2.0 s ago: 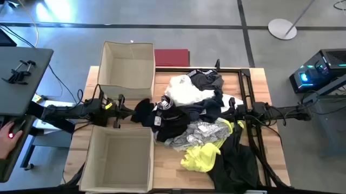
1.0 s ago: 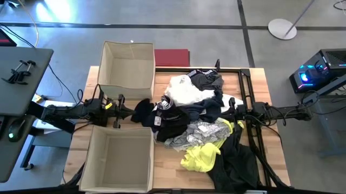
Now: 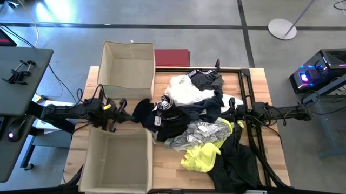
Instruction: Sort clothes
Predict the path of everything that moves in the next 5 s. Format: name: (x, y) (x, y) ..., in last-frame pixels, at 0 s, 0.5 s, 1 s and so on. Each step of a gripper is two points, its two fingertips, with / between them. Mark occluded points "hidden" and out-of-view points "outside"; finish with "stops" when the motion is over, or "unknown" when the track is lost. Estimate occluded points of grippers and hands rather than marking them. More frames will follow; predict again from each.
navy underwear with lettered waistband: (152, 112) (152, 112) (152, 112) (152, 112) (153, 112) (153, 112) (131, 127) (108, 142) (129, 148) (134, 151) (134, 152)
robot's left gripper: (133, 120)/(133, 120) (128, 94)/(128, 94) (170, 86)/(170, 86) (170, 96)/(172, 102) (169, 104)/(169, 106) (171, 91)/(171, 91) (151, 58)/(151, 58) (128, 113)/(128, 113) (134, 150)/(134, 150) (127, 154)/(127, 154) (122, 154)/(122, 155)

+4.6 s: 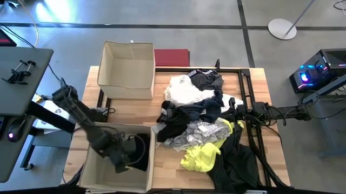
black underwear: (172, 121) (172, 121) (172, 121) (172, 121) (172, 122) (172, 122) (173, 122) (173, 114) (146, 136) (131, 156) (133, 158)
robot's left gripper: (128, 155)/(128, 155) (121, 154)/(121, 156) (122, 155)/(122, 159) (168, 117)/(167, 123) (177, 109)/(177, 115) (171, 111)/(171, 115) (179, 103)/(179, 103) (173, 85)/(173, 85) (123, 118)/(123, 118) (108, 145)/(108, 145) (123, 131)/(123, 131)

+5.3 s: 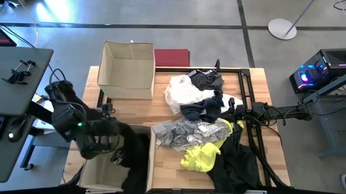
white garment: (195, 94) (195, 94) (195, 94) (195, 94) (195, 94) (195, 94) (195, 94) (195, 94) (196, 94) (197, 96) (181, 58)
dark blue garment: (203, 109) (203, 109) (203, 109) (203, 109) (203, 109) (203, 109) (203, 109) (203, 109) (204, 108) (204, 109) (196, 112)
robot's left gripper: (127, 126)/(127, 126) (134, 153)/(134, 153) (134, 149)/(134, 151) (141, 150)/(139, 157) (179, 109)/(180, 115) (188, 95)/(190, 102) (184, 97)/(186, 103) (185, 102)/(186, 105) (187, 99)/(187, 100) (190, 85)/(190, 86) (171, 34)/(171, 34)

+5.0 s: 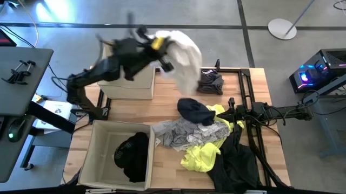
white garment: (181, 58) (139, 48) (121, 39) (136, 67) (130, 73) stops
robot's left gripper: (171, 34)/(171, 34) (118, 9)/(118, 9) (95, 2)/(95, 2) (136, 50)/(136, 51) (120, 64)/(120, 64) (128, 68)/(129, 69) (125, 62)/(130, 67) (133, 69)/(137, 73) (136, 60)/(140, 65) (167, 79)/(167, 85) (164, 141)/(161, 148)

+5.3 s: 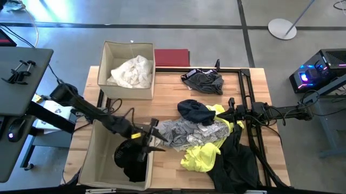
dark blue garment: (196, 112) (196, 112) (196, 112) (196, 112) (195, 112) (191, 113) (185, 113) (182, 119) (183, 122) (174, 123) (157, 126)
robot's left gripper: (169, 143)/(167, 150) (174, 138)/(172, 145) (172, 132)/(171, 139) (171, 131)/(170, 138) (170, 130)/(169, 137) (170, 126)/(170, 134) (170, 122)/(170, 129) (174, 136)/(173, 143) (185, 115)/(188, 126) (189, 125)/(189, 131) (179, 124)/(179, 124)
robot's right gripper: (217, 116)/(217, 116) (226, 99)/(226, 99) (217, 99)/(217, 98) (200, 103)/(204, 97) (198, 115)/(199, 109) (193, 105)/(193, 104) (196, 96)/(196, 96) (189, 120)/(189, 120) (186, 126)/(186, 126) (186, 134)/(186, 133) (195, 142)/(193, 132)

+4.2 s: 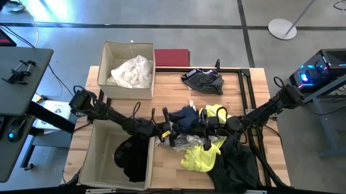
dark blue garment: (184, 120) (167, 124) (151, 128) (134, 141) (129, 152) (129, 151) (128, 151) (129, 151) (130, 151) (128, 153) (129, 159)
robot's left gripper: (186, 117)/(188, 128) (189, 128)/(189, 128) (164, 127)/(164, 128) (132, 145)/(132, 146) (131, 152)/(131, 152) (130, 152)/(130, 158) (130, 147)/(129, 153) (127, 147)/(127, 153) (132, 141)/(133, 148) (113, 146)/(115, 154) (124, 146)/(123, 153)
robot's right gripper: (186, 130)/(186, 130) (186, 136)/(186, 132) (196, 143)/(195, 134) (195, 145)/(194, 136) (195, 145)/(194, 136) (195, 145)/(194, 136) (195, 146)/(194, 137) (195, 146)/(194, 137) (195, 146)/(194, 137) (195, 146)/(194, 137) (193, 142)/(192, 133)

